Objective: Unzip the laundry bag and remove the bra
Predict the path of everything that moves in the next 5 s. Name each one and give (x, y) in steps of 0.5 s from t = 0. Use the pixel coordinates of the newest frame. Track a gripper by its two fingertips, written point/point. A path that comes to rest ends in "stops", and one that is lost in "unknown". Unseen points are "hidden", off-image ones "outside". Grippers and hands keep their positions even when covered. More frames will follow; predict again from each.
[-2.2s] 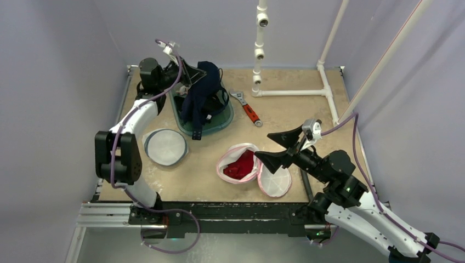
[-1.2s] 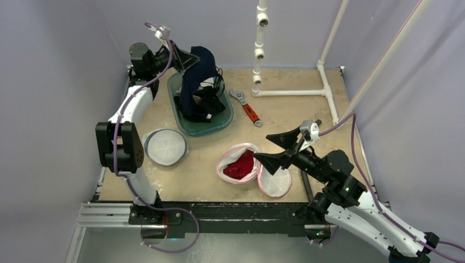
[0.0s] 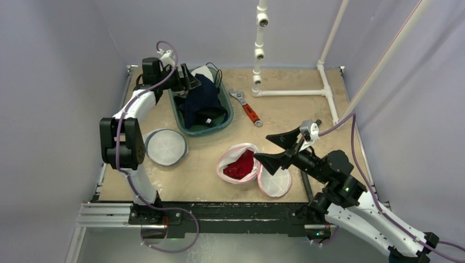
robot's left gripper: (189, 84)/(200, 83) (190, 71)/(203, 72) (201, 100)/(211, 100) (210, 142)/(225, 144) (220, 161)/(232, 164) (225, 162)/(226, 162) (223, 161)/(227, 162) (218, 162)/(219, 162) stops
robot's right gripper: (254, 153)/(265, 136) (253, 152)/(265, 136) (250, 148)/(264, 144) (252, 157)/(263, 156) (257, 158)/(259, 158) (254, 160)/(262, 159) (233, 165)/(241, 160) (223, 170)/(232, 165) (221, 176)/(229, 171) (221, 173)/(226, 170) (224, 169)/(224, 169)

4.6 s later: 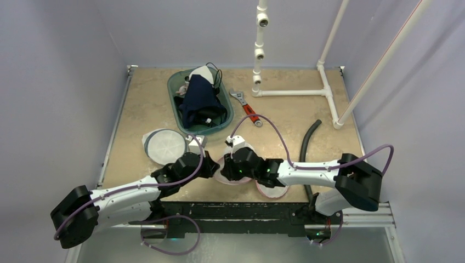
red bra: hidden (235, 171) (237, 169) (237, 166) (247, 170) (245, 161) (245, 161) (242, 159) (234, 153) (227, 148) (220, 147)
robot's left gripper: (218, 165)/(219, 165) (218, 165)/(219, 165) (219, 165)/(219, 165) (219, 165)/(219, 165) (214, 153)/(226, 154) (214, 143)/(227, 148) (229, 148)/(240, 155) (235, 150)/(245, 157) (241, 147)/(242, 147) (227, 133)/(228, 134) (214, 128)/(215, 129)
robot's right gripper: (222, 172)/(225, 171) (227, 166)/(227, 166) (240, 159)/(240, 159) (245, 145)/(245, 145) (252, 135)/(252, 135) (251, 132)/(251, 132) (249, 131)/(249, 131) (243, 132)/(243, 132) (234, 143)/(242, 135) (265, 145)/(276, 128) (251, 147)/(262, 136)

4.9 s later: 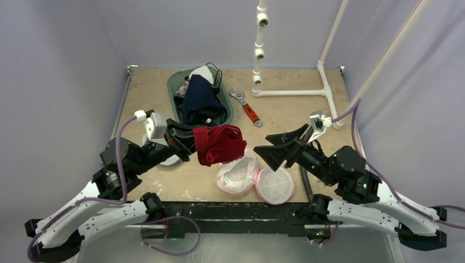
red bra: (219, 145) (220, 159) (224, 165) (222, 166) (221, 166) (215, 124) (202, 93) (192, 86) (195, 92) (196, 95) (194, 85)
robot's left gripper: (215, 128)/(215, 129) (218, 140)/(218, 141) (223, 149)/(223, 151) (221, 149)/(221, 150) (211, 128)/(217, 154) (131, 117)/(155, 120) (129, 132)/(151, 124) (136, 138)/(156, 129) (144, 142)/(165, 134) (148, 145)/(168, 137) (153, 145)/(172, 138)
robot's right gripper: (253, 147)/(264, 136) (257, 164)/(262, 139) (243, 183)/(241, 153) (233, 180)/(232, 161) (230, 166)/(230, 166) (224, 117)/(224, 117) (205, 87)/(205, 87) (193, 72)/(193, 72) (198, 89)/(198, 89) (198, 86)/(198, 86) (197, 77)/(197, 77)

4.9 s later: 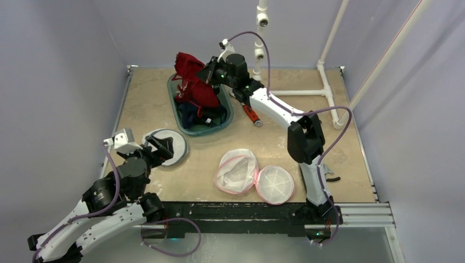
red bra: (194, 84) (194, 92) (194, 98) stops
white mesh laundry bag with pink trim: (254, 178) (254, 178) (254, 178) (254, 178) (254, 178) (254, 178) (252, 175) (250, 172) (249, 172) (241, 172) (236, 173)
robot's left gripper: (151, 145)/(171, 137) (158, 146)/(178, 140) (161, 145)/(181, 138) (177, 142)/(197, 139) (244, 172)/(259, 193) (277, 188)/(285, 209) (281, 191)/(286, 206) (282, 195)/(282, 196) (276, 177)/(277, 178) (233, 164)/(234, 164) (211, 163)/(212, 162)
robot's right gripper: (197, 75)/(197, 75) (198, 87)/(207, 88) (204, 79)/(216, 79) (210, 107)/(220, 104) (283, 116)/(296, 121) (292, 131)/(304, 137) (290, 131)/(302, 138) (290, 132)/(302, 138) (290, 132)/(302, 138) (274, 140)/(283, 140) (257, 160)/(264, 157)

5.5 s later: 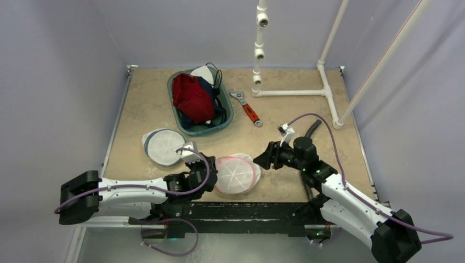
white mesh laundry bag with pink trim: (237, 174) (237, 174) (240, 171) (243, 168) (243, 166) (242, 166) (242, 166) (242, 165) (242, 164) (240, 156) (240, 153)
robot's left gripper: (213, 156)/(214, 155) (223, 165)/(229, 165) (231, 179)/(235, 181) (229, 175)/(234, 176) (220, 166)/(230, 167) (214, 166)/(226, 168) (211, 170)/(223, 171) (208, 170)/(219, 171) (205, 171)/(217, 171) (202, 165)/(214, 166) (196, 155)/(210, 157)
robot's right gripper: (253, 160)/(261, 157) (242, 169)/(251, 164) (247, 167)/(253, 165) (249, 162)/(258, 160) (240, 164)/(247, 161) (241, 170)/(248, 168) (241, 168)/(249, 169) (241, 169)/(249, 167) (241, 192)/(246, 190) (240, 174)/(248, 172) (255, 153)/(271, 151)

